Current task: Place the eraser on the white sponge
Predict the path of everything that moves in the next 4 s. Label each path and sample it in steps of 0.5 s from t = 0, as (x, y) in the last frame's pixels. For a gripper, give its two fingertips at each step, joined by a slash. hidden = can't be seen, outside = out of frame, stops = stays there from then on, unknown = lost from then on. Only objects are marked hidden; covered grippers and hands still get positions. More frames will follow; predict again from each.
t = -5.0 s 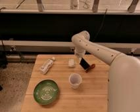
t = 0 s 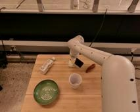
black eraser: (78, 63) (79, 63) (79, 63) (79, 63) (80, 63) (79, 63) (76, 64) (75, 65) (69, 68)
robot's right gripper: (72, 62)/(73, 61) (73, 62)/(73, 61) (73, 62)/(73, 61) (74, 62)/(74, 61) (74, 62)/(74, 61) (74, 62)/(74, 61) (70, 66)/(70, 60) (69, 68)/(70, 57) (69, 65)/(70, 54)

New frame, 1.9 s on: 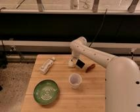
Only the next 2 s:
black eraser: (80, 63) (80, 63) (77, 63) (75, 64) (70, 67)
robot's right gripper: (74, 62)/(74, 61) (74, 62)/(74, 61) (70, 65)/(71, 60) (69, 68)/(70, 57) (68, 66)/(70, 55)

